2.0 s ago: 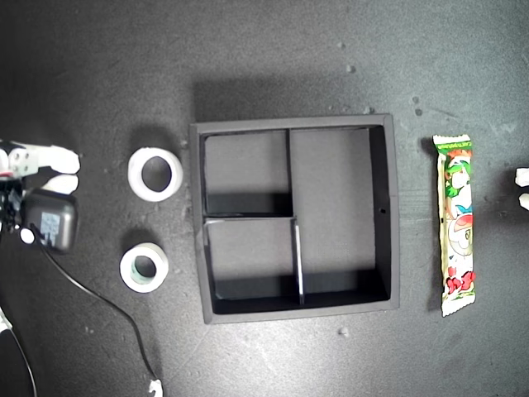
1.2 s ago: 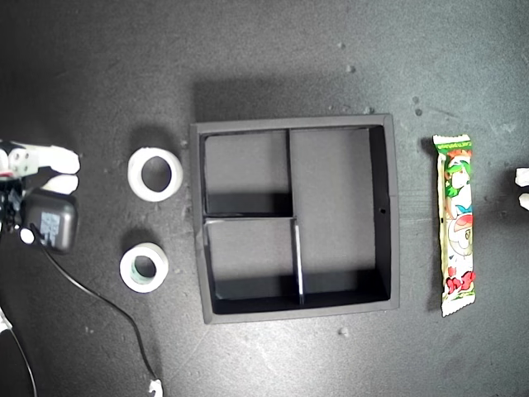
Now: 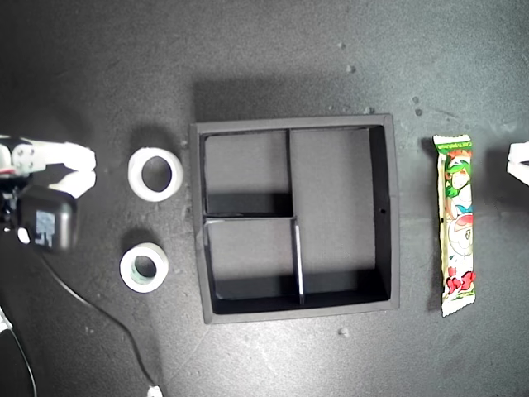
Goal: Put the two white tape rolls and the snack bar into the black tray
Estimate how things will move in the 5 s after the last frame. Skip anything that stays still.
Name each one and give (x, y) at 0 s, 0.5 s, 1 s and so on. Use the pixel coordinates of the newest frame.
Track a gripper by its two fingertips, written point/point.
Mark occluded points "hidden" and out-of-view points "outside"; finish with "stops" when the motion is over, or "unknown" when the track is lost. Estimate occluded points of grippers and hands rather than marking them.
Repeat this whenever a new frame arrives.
narrow white tape roll: (155, 174) (155, 174) (155, 174) (157, 174) (161, 170) (151, 162) (146, 168) (173, 174) (208, 179) (243, 184) (243, 186)
colorful wrapped snack bar: (455, 224) (455, 224) (455, 224) (455, 224) (455, 224) (455, 224) (454, 225) (421, 235) (380, 247) (339, 260) (323, 227)
robot's left gripper: (92, 177)/(92, 177) (129, 178)/(130, 174) (129, 209)/(138, 195) (146, 204)/(158, 190) (147, 187)/(159, 173) (133, 187)/(142, 174) (134, 188)/(135, 186) (192, 205)/(194, 204) (225, 201)/(226, 199) (215, 199)/(229, 186) (177, 227)/(201, 205)
robot's right gripper: (508, 165)/(508, 164) (503, 122)/(505, 117) (466, 170)/(457, 131) (480, 229)/(451, 210) (495, 238)/(463, 222) (477, 241)/(450, 227) (460, 243)/(435, 231) (466, 259)/(459, 256) (399, 294)/(391, 295) (356, 269)/(322, 270) (418, 260)/(389, 257)

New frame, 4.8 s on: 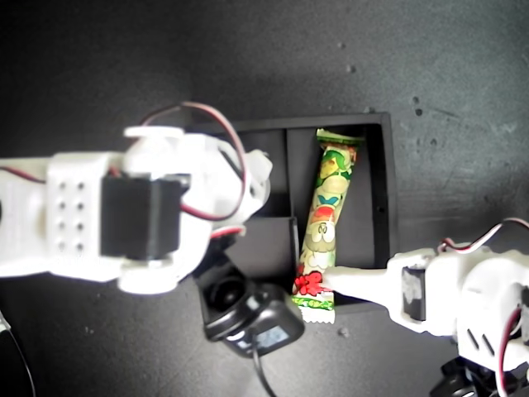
wide white tape roll: (144, 267) (144, 267) (144, 267) (144, 267) (144, 267) (137, 268) (212, 282) (259, 278) (260, 265) (262, 261) (262, 261)
robot's left gripper: (216, 203)/(239, 183) (114, 319)/(126, 306) (126, 309)/(135, 298) (127, 298)/(136, 286) (131, 293)/(141, 281) (130, 274)/(131, 272) (207, 313)/(210, 311) (239, 298)/(242, 295) (231, 289)/(253, 271) (102, 247)/(103, 246) (59, 207)/(60, 207)
robot's right gripper: (385, 266)/(338, 267) (505, 241)/(503, 237) outside (518, 211)/(518, 211) (512, 216)/(512, 215) (491, 223)/(491, 223) (489, 214)/(489, 214) (493, 210)/(493, 210) (493, 210)/(493, 210) (519, 197)/(522, 183) (525, 208)/(527, 185)

